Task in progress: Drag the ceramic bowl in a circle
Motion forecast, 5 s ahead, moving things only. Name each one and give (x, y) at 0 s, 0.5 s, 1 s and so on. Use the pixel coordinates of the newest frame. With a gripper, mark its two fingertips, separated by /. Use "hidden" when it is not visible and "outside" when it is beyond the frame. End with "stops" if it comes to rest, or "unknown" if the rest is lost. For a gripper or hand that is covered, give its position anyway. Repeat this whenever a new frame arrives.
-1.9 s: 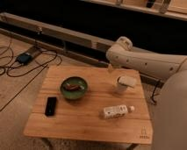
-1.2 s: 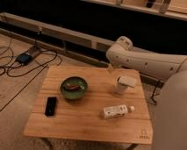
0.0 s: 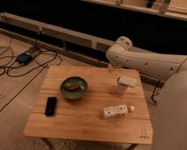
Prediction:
green ceramic bowl: (74, 88) (74, 88) (74, 88) (74, 88) (74, 88) (74, 88) (74, 88) (78, 89) (84, 92) (91, 90) (91, 98)
brown snack bar: (72, 87) (72, 87) (72, 87) (72, 87) (72, 87) (72, 87) (72, 87) (75, 88) (81, 93) (89, 92) (89, 100)
robot's right gripper: (110, 73)/(124, 61) (108, 77)/(122, 65) (100, 83)/(113, 70) (90, 86)/(103, 73) (86, 87)/(98, 76) (84, 89)/(96, 78) (83, 92)/(94, 82) (88, 89)/(91, 86) (92, 85)/(93, 84) (100, 83)/(101, 83) (99, 88)/(100, 87)

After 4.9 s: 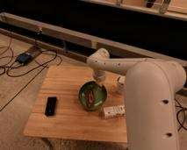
green ceramic bowl: (93, 96) (85, 104) (71, 102) (67, 88) (78, 76) (91, 75) (97, 82) (93, 92) (84, 97) (80, 92) (78, 86)
brown snack bar: (90, 98) (83, 107) (67, 107) (63, 92) (74, 79) (87, 78) (92, 86) (89, 96) (80, 102) (77, 97) (75, 90)
robot's right gripper: (100, 86)/(101, 86) (91, 91)/(92, 91) (76, 90)/(77, 89) (73, 78)/(74, 77) (85, 67)/(86, 66) (99, 67)/(100, 67) (106, 74)/(106, 73) (100, 81)/(100, 80) (90, 86)/(90, 85) (78, 85)/(78, 84) (76, 78)/(76, 77)

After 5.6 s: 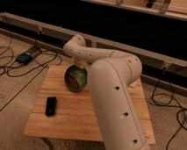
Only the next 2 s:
green ceramic bowl: (76, 78) (86, 78) (90, 84) (88, 89) (85, 93)
brown snack bar: (73, 82) (82, 82) (85, 89) (83, 94) (80, 98)
robot's right gripper: (83, 69)/(83, 68) (94, 69)/(94, 68) (97, 76)/(99, 75) (91, 86)/(98, 77) (87, 90)/(96, 77)

